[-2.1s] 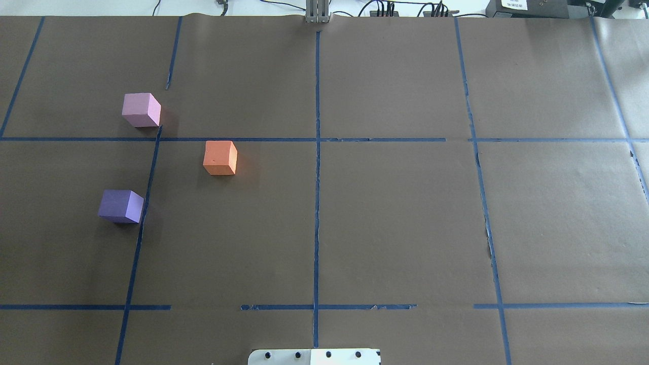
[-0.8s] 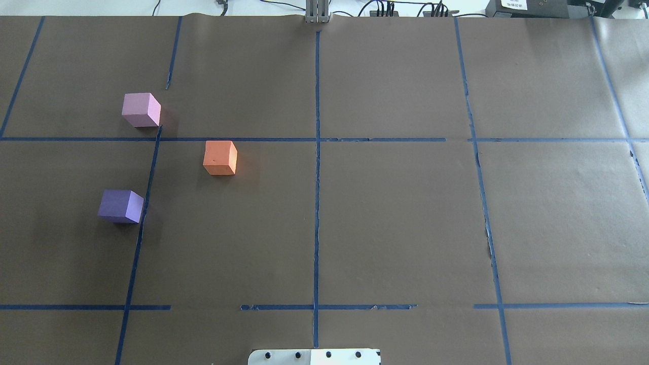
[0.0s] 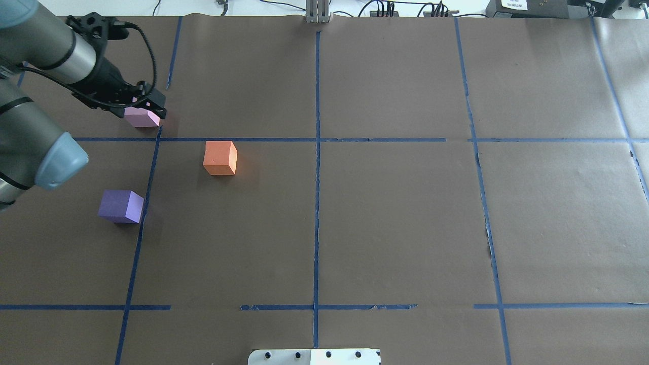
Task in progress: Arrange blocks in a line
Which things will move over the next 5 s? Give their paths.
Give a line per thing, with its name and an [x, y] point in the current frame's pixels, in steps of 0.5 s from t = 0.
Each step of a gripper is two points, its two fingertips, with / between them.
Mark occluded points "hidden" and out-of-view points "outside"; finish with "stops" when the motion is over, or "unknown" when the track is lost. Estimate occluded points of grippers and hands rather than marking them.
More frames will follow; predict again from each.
orange block: [220, 158] [220, 158] [220, 158] [220, 158] [220, 158] [220, 158] [218, 153] [190, 144] [139, 133] [118, 132] [122, 139]
robot's left gripper: [123, 115]/[161, 117] [179, 133]/[217, 135] [193, 142]/[231, 143] [198, 156]/[235, 158] [199, 159]/[236, 162] [203, 158]/[237, 160] [211, 159]/[233, 161] [162, 121]/[185, 122] [109, 127]/[132, 130] [120, 144]/[141, 145] [120, 149]/[140, 150]

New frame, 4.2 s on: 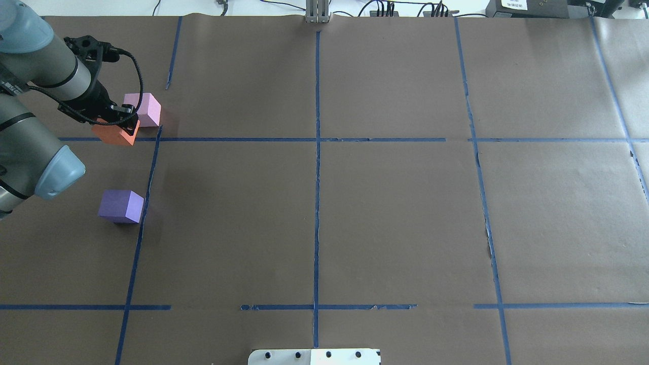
orange block: [116, 128] [120, 135] [124, 142] [128, 149] [132, 152] stops
robot's left gripper: [113, 135]/[135, 137] [121, 147]/[142, 148] [120, 150]/[140, 151] [123, 152]/[143, 153] [126, 157]/[146, 158] [123, 160]/[143, 161] [119, 161]/[144, 162] [115, 153]/[150, 154] [57, 114]/[98, 115] outside outside

